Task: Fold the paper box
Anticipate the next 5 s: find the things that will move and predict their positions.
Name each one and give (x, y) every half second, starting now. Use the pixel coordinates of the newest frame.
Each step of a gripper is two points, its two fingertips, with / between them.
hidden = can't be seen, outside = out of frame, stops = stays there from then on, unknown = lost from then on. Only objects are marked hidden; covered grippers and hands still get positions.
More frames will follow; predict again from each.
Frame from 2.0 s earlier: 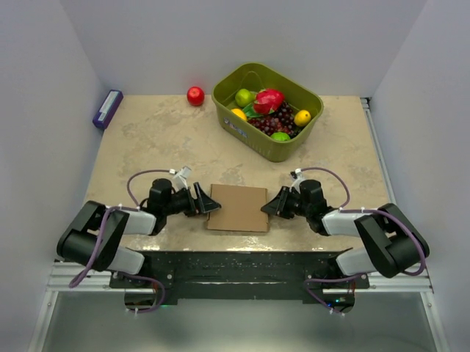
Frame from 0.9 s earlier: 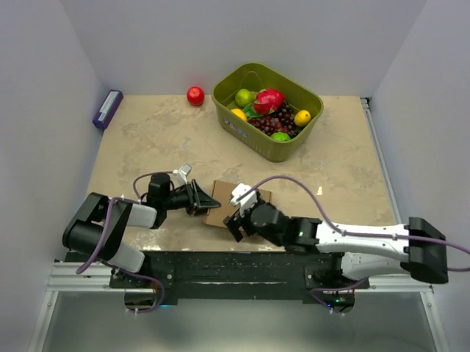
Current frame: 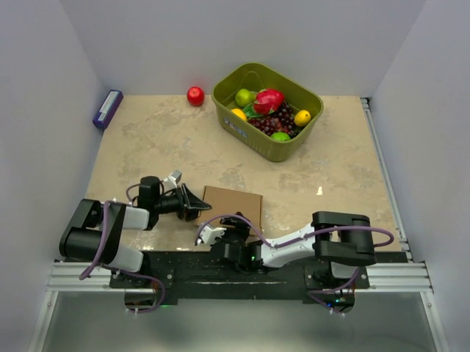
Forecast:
brown paper box: (231, 210) (229, 214) (231, 210) (236, 203) stops
robot's left gripper: (209, 211)/(211, 206) (204, 209)/(210, 199) (187, 181)/(197, 175) (189, 169)/(203, 179) (191, 174)/(202, 181) (197, 177)/(204, 182) (202, 177)/(207, 181) stops
robot's right gripper: (231, 224)/(237, 212) (229, 222)/(232, 214) (239, 215)/(242, 206) (240, 208)/(244, 200) (234, 207)/(237, 199) stops

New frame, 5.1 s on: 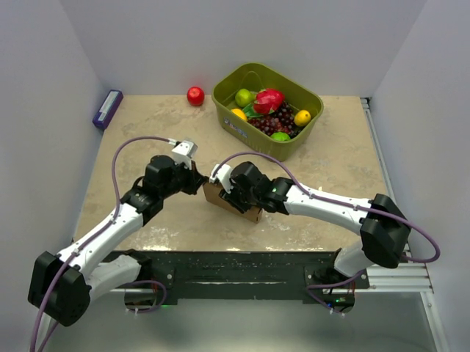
brown paper box: (234, 200) (234, 199) (235, 198) (237, 196) (238, 193) (237, 188) (238, 189) (240, 190) (242, 190) stops
robot's left gripper: (205, 178)/(205, 178) (204, 177)/(204, 177) (206, 176)/(206, 176) (208, 174)/(208, 174) (210, 171)/(210, 171) (206, 168)/(206, 168) (210, 169)/(210, 169) (214, 170)/(214, 170) stops
robot's right gripper: (232, 204)/(236, 196) (233, 203)/(237, 195) (233, 201)/(238, 194) (236, 197)/(241, 189) (236, 198)/(245, 184) (242, 190)/(258, 178) (259, 191)/(270, 187) (266, 194)/(275, 192) (270, 192)/(274, 192) (271, 189)/(276, 189) (273, 188)/(273, 188)

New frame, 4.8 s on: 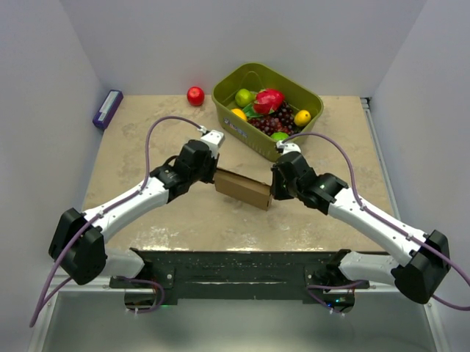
brown paper box: (244, 189) (245, 188) (246, 188) (247, 187) (248, 187) (248, 187) (249, 187) (250, 188) (255, 189) stops
robot's left gripper: (215, 170)/(215, 170) (216, 169)/(216, 169) (217, 168)/(217, 168) (217, 169)/(217, 169) (218, 170)/(218, 170) (218, 170)/(218, 170) (218, 170)/(218, 170) (220, 171)/(220, 171) (224, 173)/(224, 173) stops
robot's right gripper: (272, 189)/(273, 189) (274, 185)/(274, 185) (275, 183)/(275, 183) (276, 182)/(276, 182) (277, 181)/(277, 181) (277, 180)/(277, 180) (278, 180)/(278, 180) (280, 182)/(280, 182) (286, 183)/(286, 183) stops

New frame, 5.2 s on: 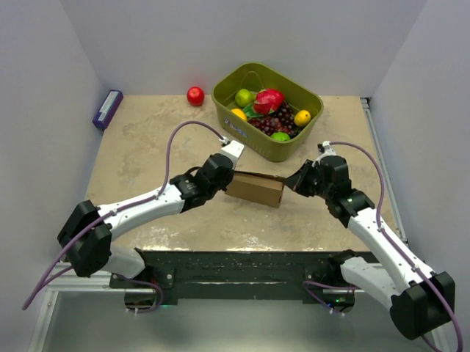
robot's right gripper: (285, 180)/(285, 180) (287, 182)/(287, 182) (286, 185)/(286, 185) (283, 190)/(283, 190) (280, 193)/(286, 194) (272, 185)/(290, 191) (276, 179)/(290, 190) (275, 182)/(289, 193) (275, 181)/(289, 193) (276, 180)/(287, 192) (278, 184)/(288, 194)

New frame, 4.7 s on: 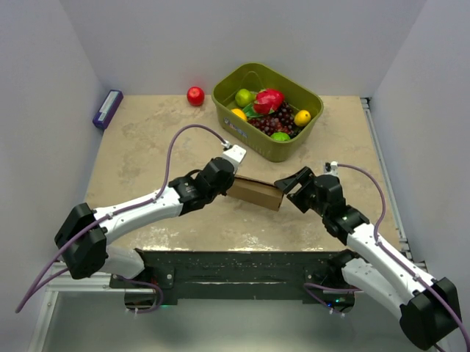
robot's left gripper: (224, 178)/(224, 178) (225, 180)/(227, 182) (216, 182)/(231, 192) (217, 185)/(234, 196) (213, 173)/(229, 176) (217, 177)/(230, 179) (223, 183)/(230, 184) (225, 182)/(229, 183) stops
robot's right gripper: (276, 183)/(287, 194) (280, 185)/(288, 193) (285, 182)/(291, 190) (282, 181)/(288, 188) (281, 181)/(287, 188) (281, 181)/(287, 188) (281, 182)/(287, 189) (283, 183)/(287, 188) (282, 183)/(289, 189) (282, 186)/(287, 190) (283, 190)/(291, 196)

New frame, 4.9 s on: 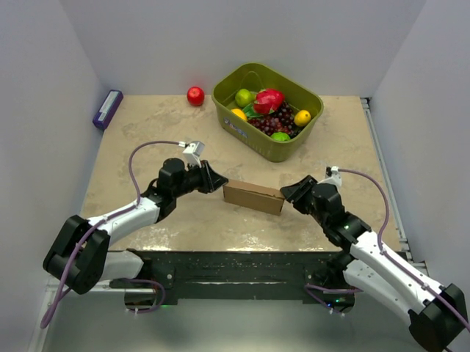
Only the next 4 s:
brown paper box: (254, 197) (254, 198) (253, 199) (252, 198) (251, 197) (251, 195) (250, 202) (249, 209) (248, 212)
robot's left gripper: (224, 179)/(226, 180) (224, 179)/(226, 180) (224, 179)/(226, 179) (224, 179)/(227, 180) (223, 179)/(225, 180) (224, 175)/(226, 176) (218, 202)/(228, 209) (208, 204)/(225, 212) (162, 148)/(183, 146)
robot's right gripper: (282, 189)/(289, 194) (283, 191)/(290, 197) (283, 193)/(288, 197) (282, 199)/(284, 201) (280, 199)/(281, 200) (281, 191)/(282, 192) (280, 202)/(284, 204) (270, 203)/(287, 205) (302, 158)/(321, 164)

